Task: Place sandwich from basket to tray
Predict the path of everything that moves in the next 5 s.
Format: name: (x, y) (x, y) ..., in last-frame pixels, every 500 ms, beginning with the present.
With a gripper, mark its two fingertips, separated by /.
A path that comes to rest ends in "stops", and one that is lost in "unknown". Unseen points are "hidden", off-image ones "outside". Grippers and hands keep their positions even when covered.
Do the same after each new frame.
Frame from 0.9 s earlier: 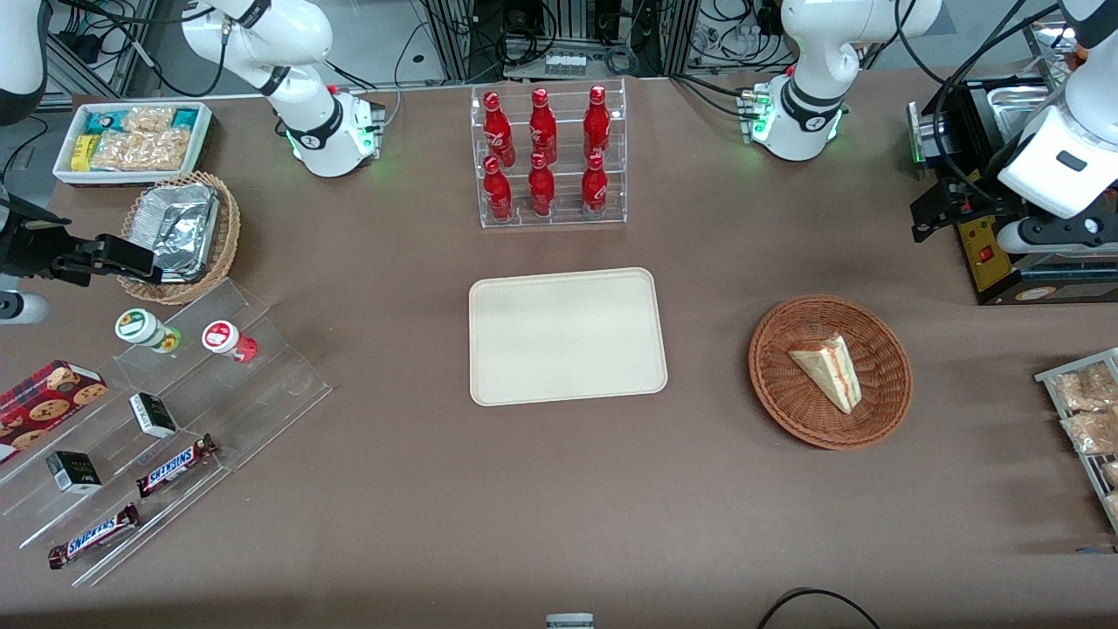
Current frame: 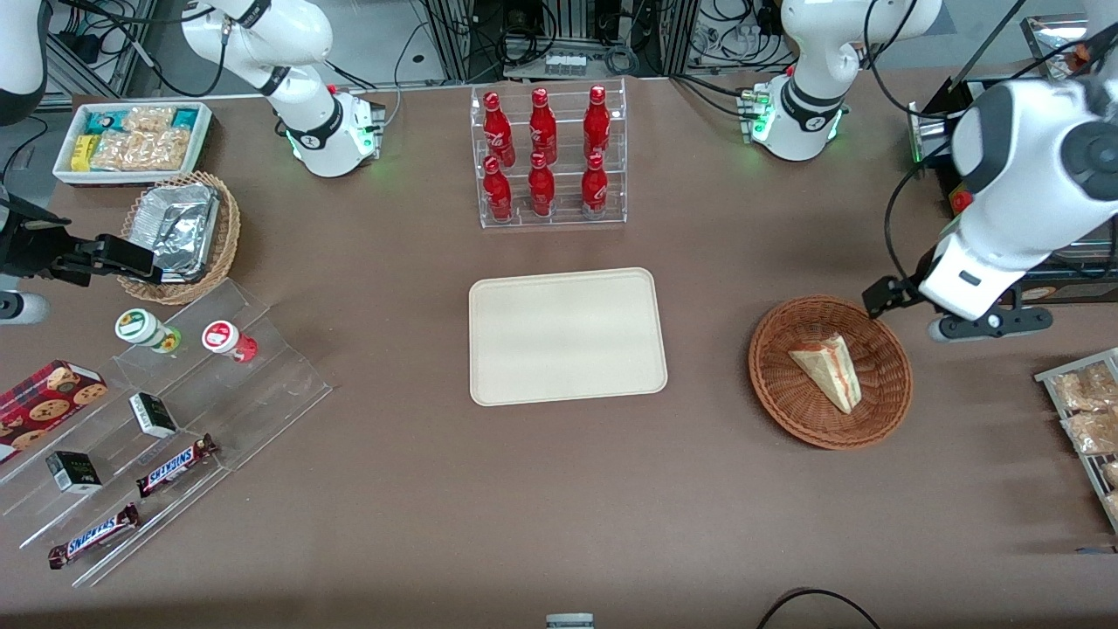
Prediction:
triangular sandwich: (830, 370) (830, 370) (830, 370) (830, 370) (830, 370) (813, 370) (788, 369) (721, 375) (617, 368) (572, 351) (565, 341)
gripper: (873, 313)/(932, 306) (849, 339)/(895, 319) (830, 364)/(870, 341) (818, 366)/(858, 344) (810, 366)/(847, 345) (823, 368)/(837, 360) (810, 352)/(819, 348) (715, 350)/(724, 348) (602, 343)/(610, 341) (568, 331)/(576, 330) (560, 325)/(568, 325)

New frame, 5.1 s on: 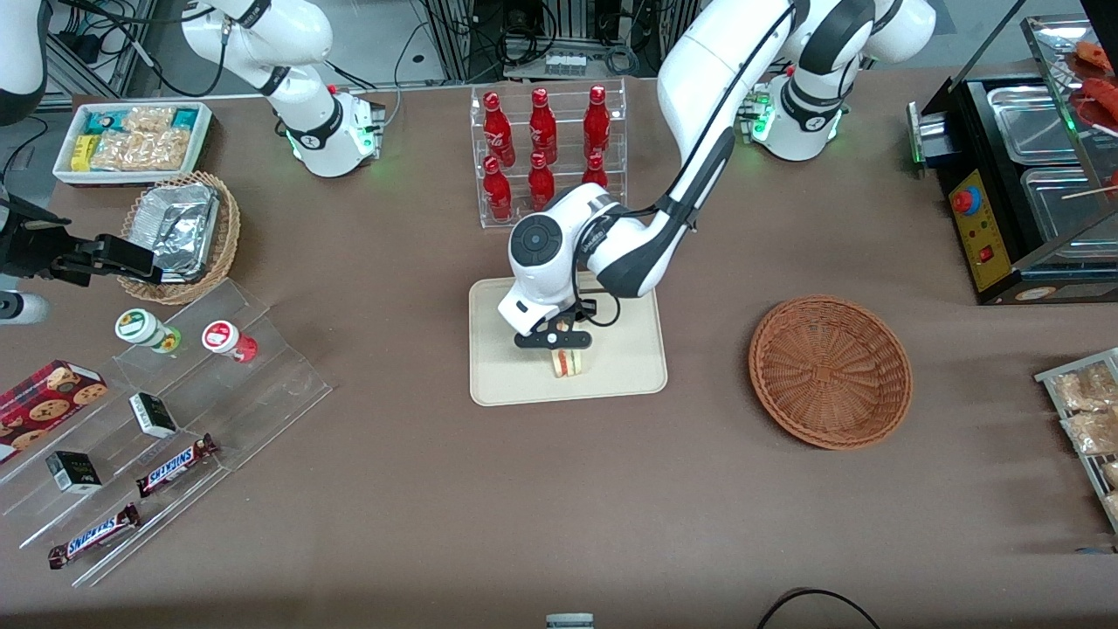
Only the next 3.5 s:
gripper: (561, 323)/(568, 323) (549, 324)/(582, 323) (586, 312)/(641, 303) (722, 271)/(787, 263) (820, 264)/(887, 260) (878, 269)/(947, 269) (886, 278)/(957, 279) (910, 267)/(983, 271)

